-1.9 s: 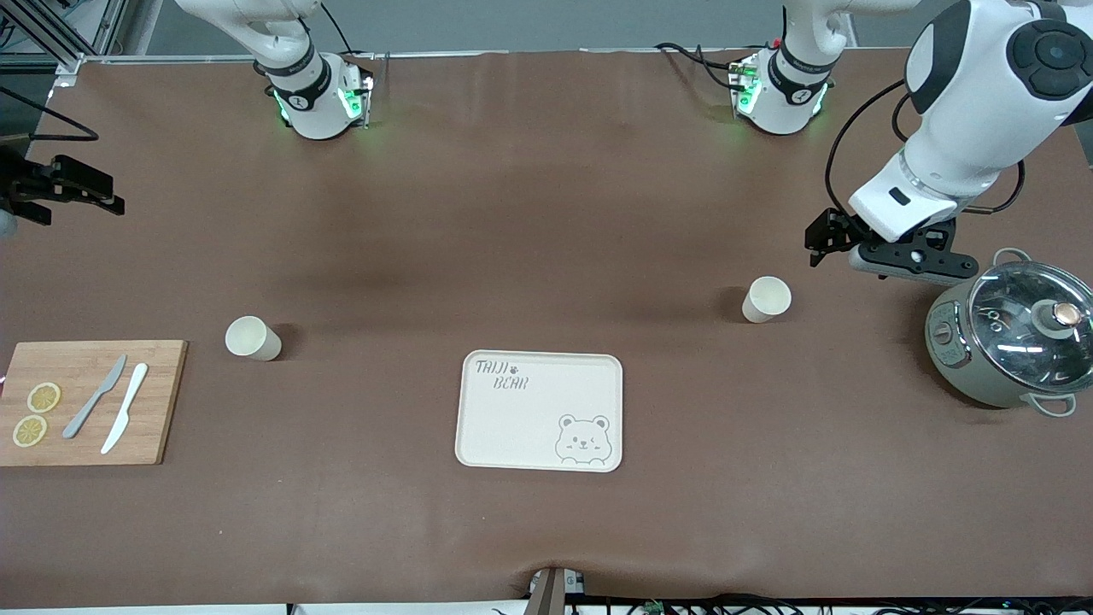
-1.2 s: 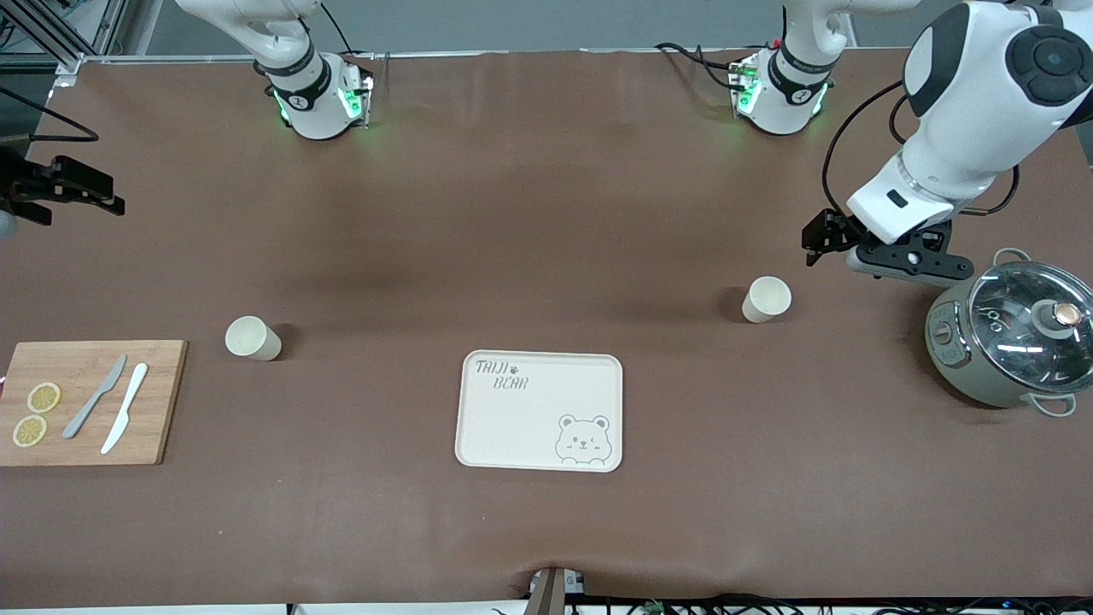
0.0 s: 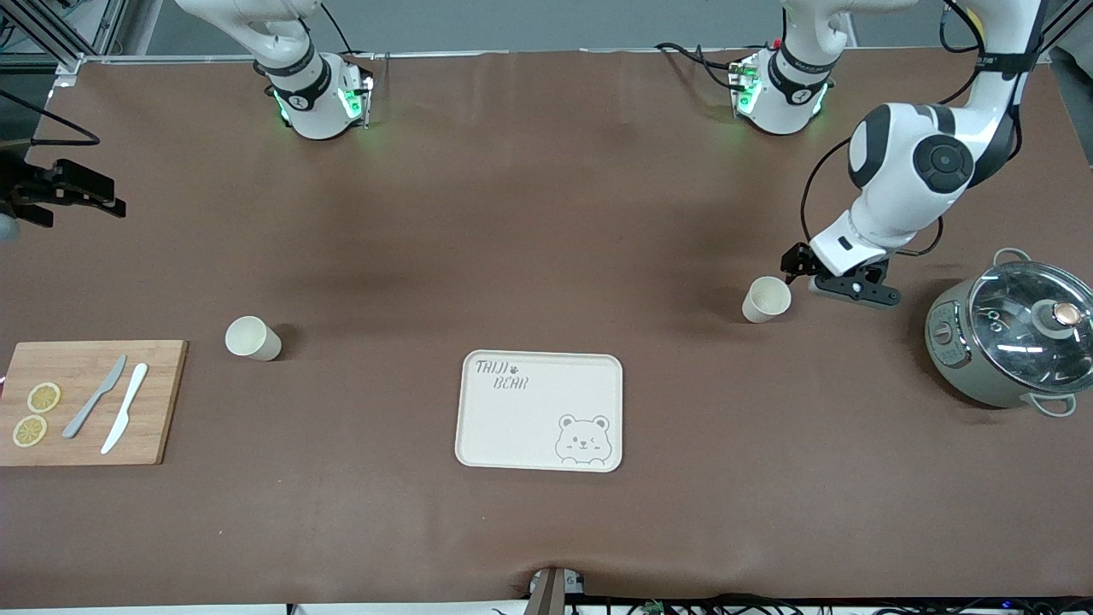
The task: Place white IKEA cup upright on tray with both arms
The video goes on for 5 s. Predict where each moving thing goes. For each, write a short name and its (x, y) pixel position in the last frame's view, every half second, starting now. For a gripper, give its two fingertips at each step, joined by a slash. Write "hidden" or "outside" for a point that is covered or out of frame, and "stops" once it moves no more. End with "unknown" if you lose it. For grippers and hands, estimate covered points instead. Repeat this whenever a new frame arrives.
white cup: (767, 299) (767, 299) (767, 299) (767, 299) (766, 298) (763, 301) (749, 313) (717, 328) (672, 346) (627, 364) (597, 374)
robot's left gripper: (790, 280)/(839, 291) (777, 298)/(823, 308) (771, 299)/(816, 310) (767, 298)/(810, 308) (775, 304)/(788, 307) (775, 309)/(777, 309) (767, 322)/(769, 322) (732, 337)/(734, 337) (690, 353)/(693, 353) (633, 373)/(635, 373) (611, 379)/(612, 379)
robot's right gripper: (56, 220)/(123, 211) (56, 221)/(123, 211) (56, 221)/(123, 212) (57, 221)/(123, 212) (57, 221)/(123, 212) (56, 221)/(123, 212) (56, 221)/(122, 212) (57, 223)/(123, 214) (57, 226)/(123, 217) (60, 229)/(126, 220) (74, 239)/(138, 230)

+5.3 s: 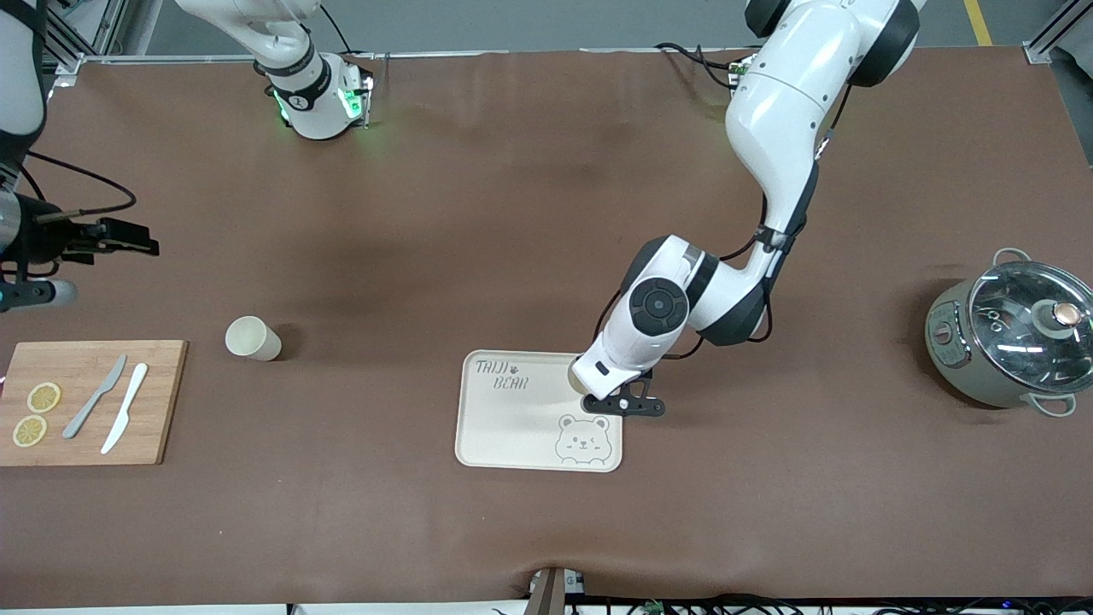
robot's left gripper: (603, 380)/(605, 380) (596, 385)/(598, 386) (589, 385)/(591, 385) (588, 389)/(592, 389) (572, 388)/(609, 390) (573, 384)/(617, 386) (582, 373)/(633, 374) (609, 351)/(664, 356) (716, 332)/(778, 339) (814, 315)/(879, 321) (870, 278)/(938, 281)
robot's right gripper: (96, 258)/(156, 249) (114, 275)/(171, 267) (132, 290)/(186, 283) (148, 314)/(198, 310) (163, 324)/(212, 319) (181, 338)/(227, 335) (198, 336)/(243, 335) (211, 330)/(250, 331) (222, 333)/(243, 333) (228, 333)/(238, 333) (232, 334)/(234, 334)

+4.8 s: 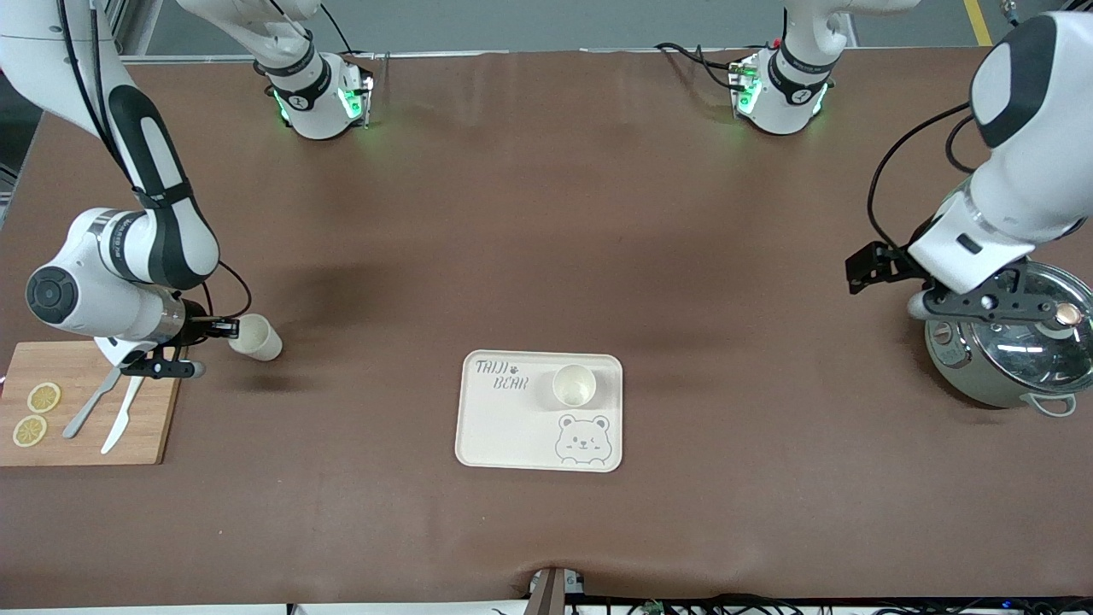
white cup: (254, 337) (254, 336) (254, 333) (271, 334) (306, 339) (342, 344) (380, 347) (420, 347) (453, 359) (467, 377) (488, 375)
robot's left gripper: (852, 290)/(920, 294) (896, 264)/(966, 265) (885, 263)/(953, 264) (874, 255)/(940, 257) (866, 251)/(934, 257) (870, 251)/(938, 257) (874, 251)/(942, 257) stops
robot's right gripper: (231, 333)/(235, 333) (232, 334)/(234, 334) (231, 327)/(233, 327) (241, 328)/(243, 329) (275, 334)/(277, 334) (327, 339)/(328, 339) (367, 333)/(368, 334) (406, 331)/(407, 331) (450, 342)/(452, 343) (455, 363)/(456, 365) (478, 360)/(479, 362)

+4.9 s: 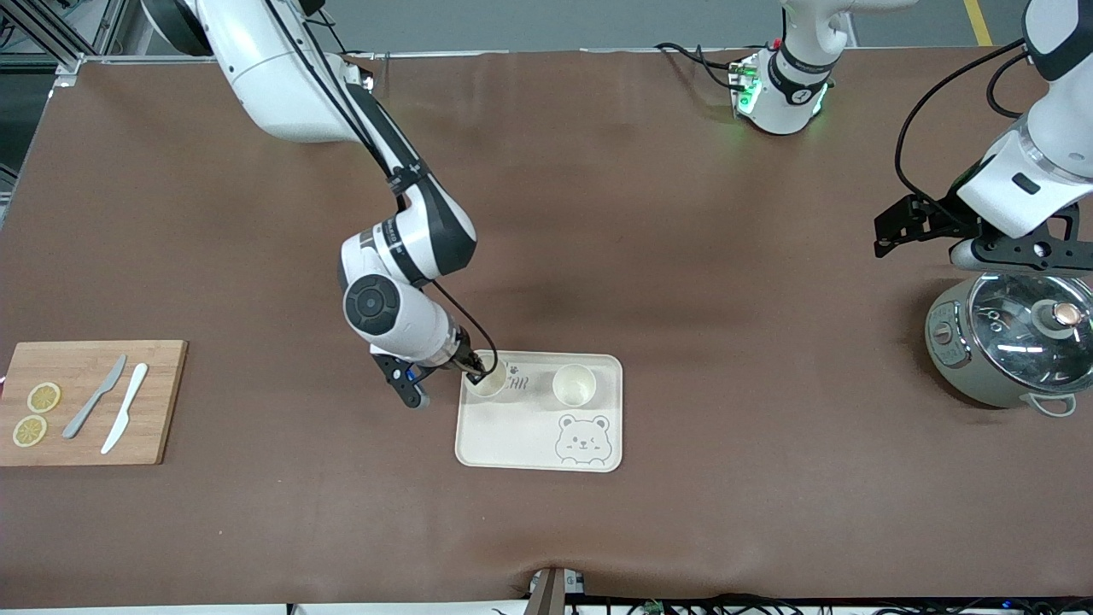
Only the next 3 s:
robot's right gripper: (475, 361)/(476, 362) (485, 358)/(486, 360) (476, 355)/(488, 369) (464, 347)/(494, 383) (408, 327)/(442, 366) (309, 307)/(354, 344) (207, 305)/(265, 319)

